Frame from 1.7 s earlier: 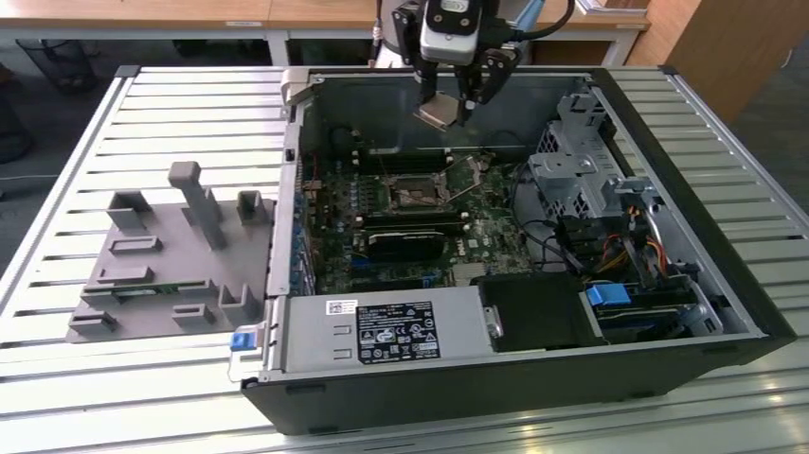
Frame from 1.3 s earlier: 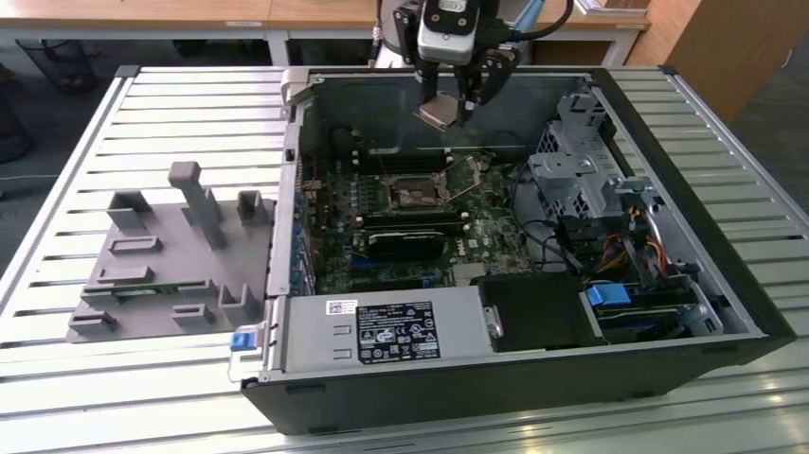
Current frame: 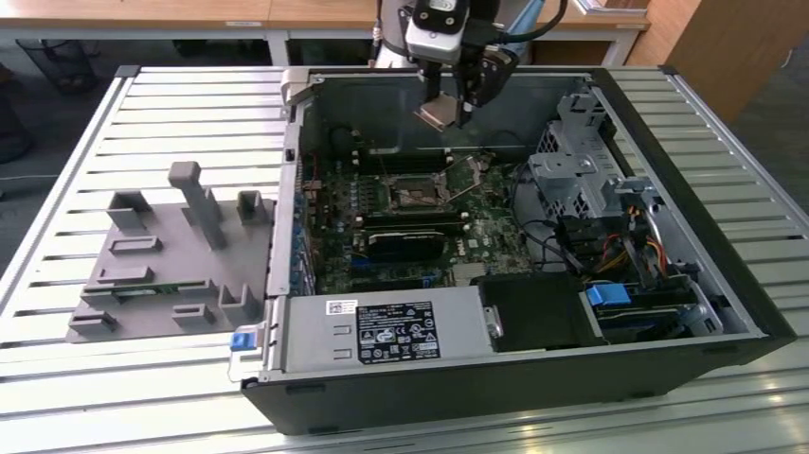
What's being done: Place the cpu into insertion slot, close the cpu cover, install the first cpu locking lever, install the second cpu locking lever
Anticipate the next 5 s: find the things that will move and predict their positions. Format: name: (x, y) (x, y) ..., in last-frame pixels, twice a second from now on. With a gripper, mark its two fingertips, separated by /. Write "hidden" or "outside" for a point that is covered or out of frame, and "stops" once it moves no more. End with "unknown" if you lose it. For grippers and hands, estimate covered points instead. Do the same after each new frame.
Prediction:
gripper: (462, 126)/(434, 106) (461, 126)/(436, 106) (461, 128)/(437, 106) (460, 130)/(439, 107) (460, 131)/(440, 108) (459, 133)/(442, 109) (458, 135)/(444, 111) (456, 136)/(445, 112) stops

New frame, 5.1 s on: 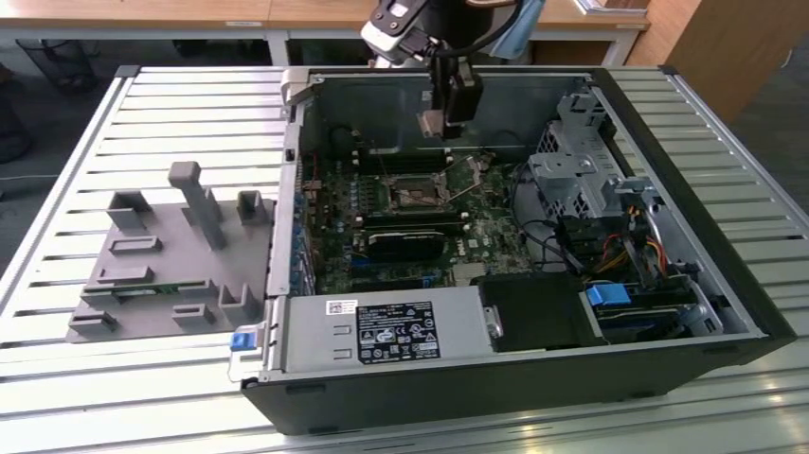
silver square CPU chip: (437, 124) (436, 125) (436, 127) (436, 129) (436, 130) (435, 132) (435, 134) (434, 135) stops
gripper: (451, 140)/(442, 116) (450, 142)/(441, 118) (449, 145)/(441, 120) (449, 147)/(440, 122) (448, 148)/(440, 124) (448, 150)/(440, 126) (447, 151)/(439, 127) (447, 153)/(439, 129) stops

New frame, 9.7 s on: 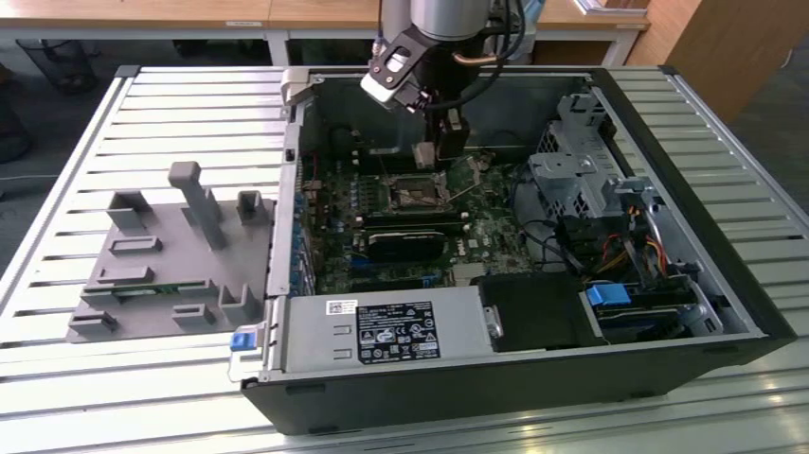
gripper: (442, 171)/(434, 148) (441, 173)/(434, 149) (440, 174)/(433, 151) (440, 176)/(433, 152) (440, 177)/(433, 154) (439, 178)/(432, 155) (439, 180)/(432, 156) (438, 181)/(432, 157) stops

